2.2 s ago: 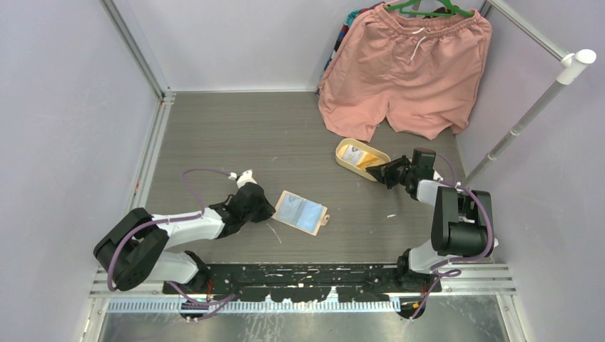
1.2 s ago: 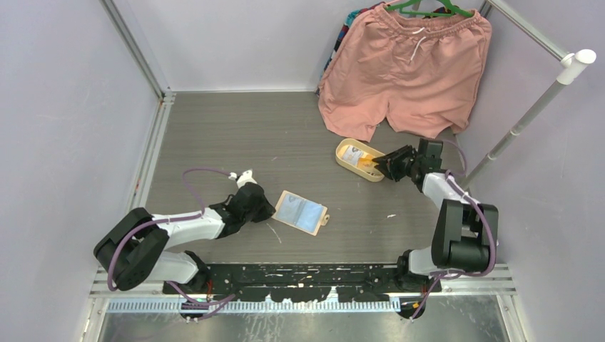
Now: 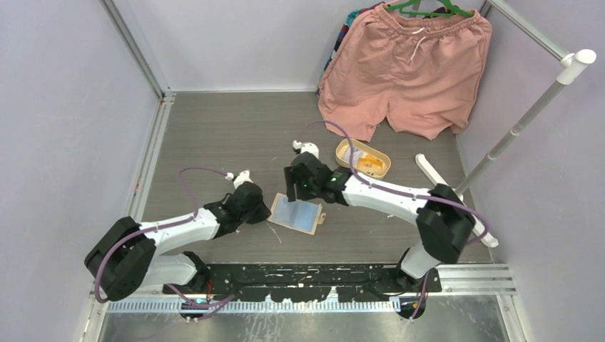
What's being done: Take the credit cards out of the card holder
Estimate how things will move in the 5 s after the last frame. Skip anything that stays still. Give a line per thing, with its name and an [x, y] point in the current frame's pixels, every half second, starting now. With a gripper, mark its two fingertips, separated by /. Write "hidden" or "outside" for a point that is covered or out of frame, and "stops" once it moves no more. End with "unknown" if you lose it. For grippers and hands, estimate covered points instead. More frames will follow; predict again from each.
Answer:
beige card holder with blue sleeves: [295, 214] [294, 216] [293, 218] [292, 219] [296, 226] [299, 234] [303, 237] [307, 239] [308, 240] [306, 235] [304, 224]
silver credit card: [285, 211] [284, 212] [283, 214] [282, 215] [286, 221] [291, 226] [295, 229] [300, 231] [302, 231] [299, 227] [293, 223]
robot's left gripper: [269, 212]/[269, 211] [266, 212]/[267, 212] [265, 215]/[265, 214] [265, 214]/[265, 214] [263, 214]/[264, 214] [267, 214]/[279, 210] [278, 218]/[290, 216] [290, 223]/[299, 222] [290, 223]/[298, 223] [287, 225]/[294, 224] [284, 227]/[291, 225]
robot's right gripper: [289, 193]/[308, 190] [278, 200]/[300, 193] [272, 205]/[294, 197] [275, 204]/[296, 196] [289, 211]/[311, 202] [293, 214]/[315, 206] [310, 225]/[332, 222] [317, 247]/[336, 252] [320, 253]/[331, 258] [323, 246]/[324, 246] [326, 220]/[326, 220]

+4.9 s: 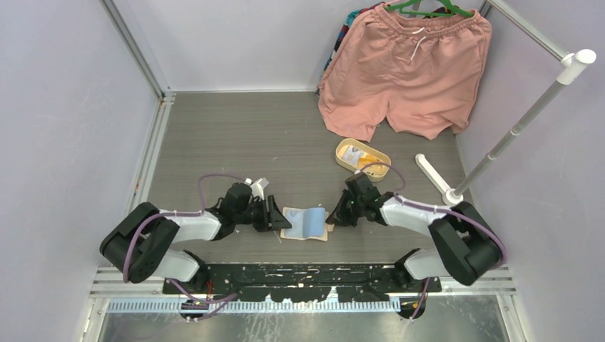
beige card holder with blue sleeves: [305, 224] [297, 221] [295, 221] [295, 221] [296, 222] [296, 222] [296, 222] [296, 222] [292, 221] stops
silver credit card: [294, 223] [286, 221] [284, 221] [284, 222] [284, 223] [285, 223] [285, 223] [285, 223] [281, 221] stops
robot's left gripper: [284, 227]/[291, 225] [270, 224]/[279, 220] [263, 225]/[273, 221] [271, 223]/[279, 217] [273, 225]/[277, 222] [267, 226]/[271, 223] [271, 224]/[273, 222] [271, 224]/[271, 223] [268, 221]/[269, 221] stops
robot's right gripper: [327, 222]/[328, 222] [320, 216]/[321, 216] [319, 216]/[319, 216] [319, 216]/[319, 216] [319, 216]/[320, 216] [319, 216]/[319, 216] [319, 216]/[319, 216] [318, 215]/[319, 216] [291, 185]/[308, 185] [274, 215]/[296, 208] [269, 218]/[292, 209]

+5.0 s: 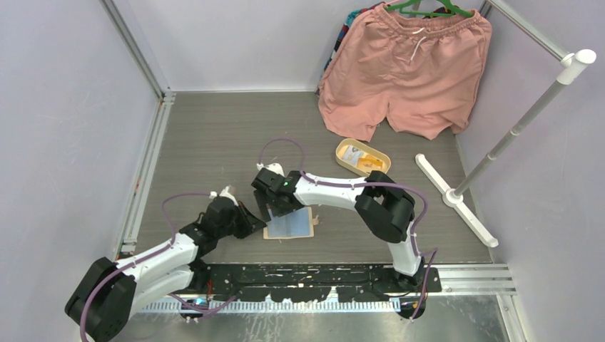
robot's right gripper: [269, 218]/[292, 209] [273, 218]/[295, 209] [288, 221]/[310, 210] [311, 215]/[334, 204] [271, 205]/[292, 204] [263, 217]/[281, 219] [259, 218]/[277, 221] [262, 219]/[276, 222] [265, 222]/[275, 224] [264, 222]/[272, 223] [271, 224]/[272, 225]

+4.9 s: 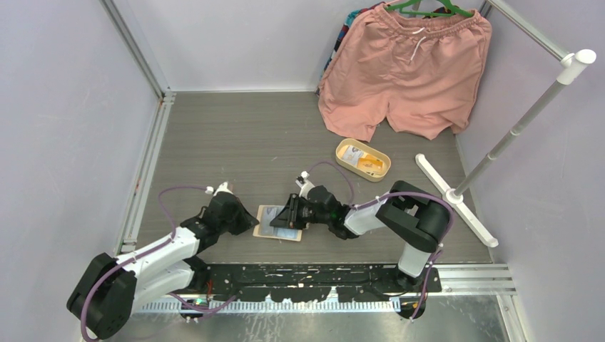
silver credit card: [268, 221] [271, 222] [286, 212] [301, 201] [315, 188] [328, 164] [341, 140] [347, 140] [352, 148] [355, 152] [357, 152]
robot's right gripper: [270, 224]/[272, 224] [274, 227]/[274, 227] [283, 229]/[284, 229] [297, 227]/[297, 227] [318, 193]/[319, 193] [335, 159]/[336, 159] [345, 138]/[345, 139] [346, 146]/[346, 146] [352, 146]/[352, 147] [352, 153]/[352, 153] [356, 153]/[356, 154]

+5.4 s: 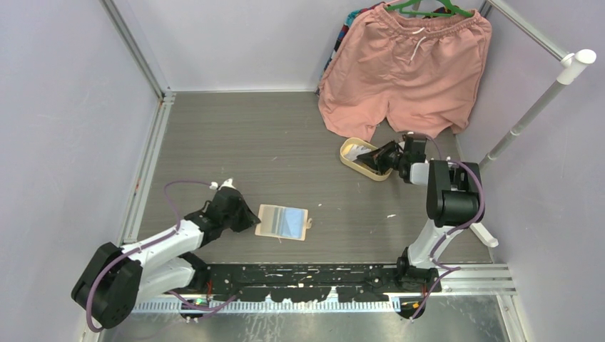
robot's right gripper: [359, 157]/[359, 157] [361, 154]/[361, 154] [359, 160]/[359, 161] [357, 160]/[358, 162] [357, 146]/[367, 155] [282, 182]/[308, 179] [258, 203]/[284, 194] [262, 210]/[286, 200] [263, 212]/[288, 202] [271, 213]/[295, 202] [287, 219]/[311, 206]

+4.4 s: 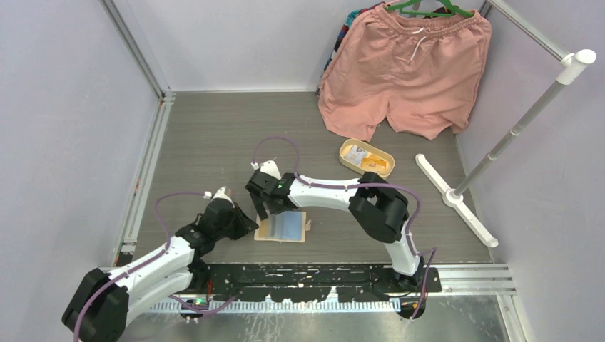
robot's right gripper: [267, 213]/[291, 202] [283, 219]/[306, 206] [302, 212]/[326, 199] [285, 190]/[308, 191] [269, 205]/[286, 210] [265, 209]/[280, 217] [262, 210]/[276, 218] [256, 208]/[270, 216] [255, 209]/[267, 216] [256, 217]/[267, 224] [262, 217]/[272, 224]

